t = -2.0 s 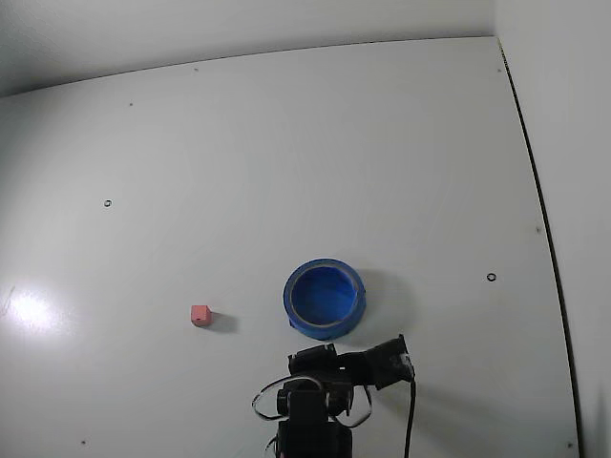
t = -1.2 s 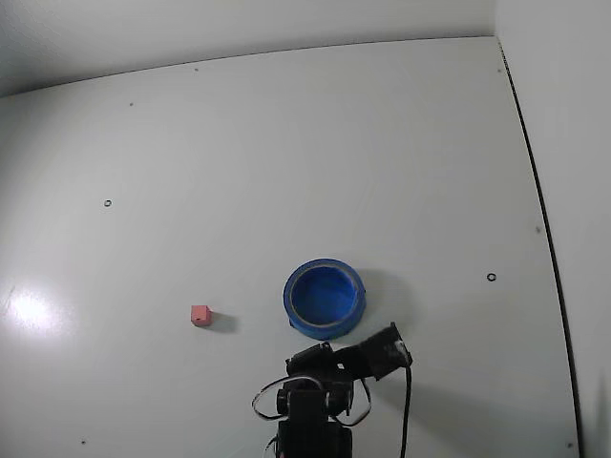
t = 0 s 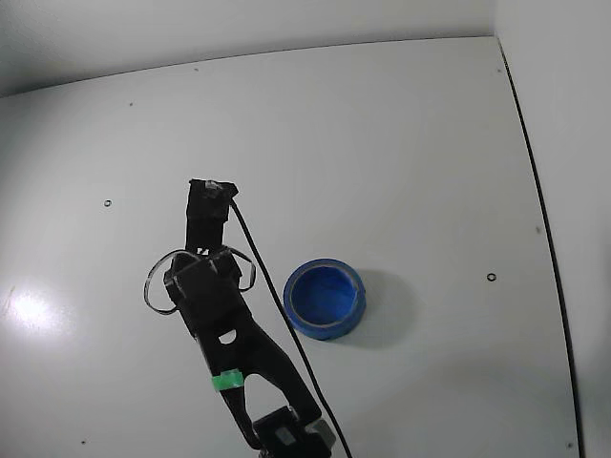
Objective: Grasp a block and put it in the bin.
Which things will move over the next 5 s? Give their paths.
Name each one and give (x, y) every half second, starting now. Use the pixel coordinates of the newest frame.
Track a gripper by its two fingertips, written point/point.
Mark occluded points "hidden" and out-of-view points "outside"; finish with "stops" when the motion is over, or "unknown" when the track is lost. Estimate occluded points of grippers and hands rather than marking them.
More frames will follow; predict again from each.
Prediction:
gripper: (210, 278)/(173, 265) (201, 298)/(165, 287) (205, 312)/(171, 302) (196, 298)/(161, 288) (201, 305)/(166, 296) (201, 305)/(167, 296) (208, 319)/(175, 311) (208, 316)/(179, 309) (208, 316)/(198, 314) (282, 251)/(274, 242) (343, 269)/(336, 259)

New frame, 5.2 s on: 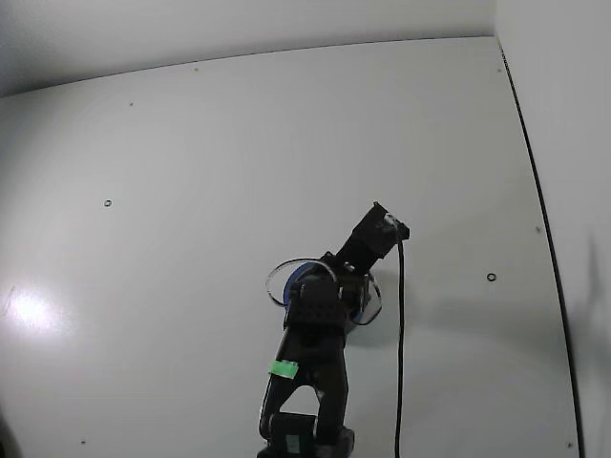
gripper: (347, 275)/(340, 266) (348, 280)/(329, 254) (331, 220)/(330, 216) (329, 261)/(329, 259) (307, 344)/(307, 344) (298, 346)/(298, 346) stops

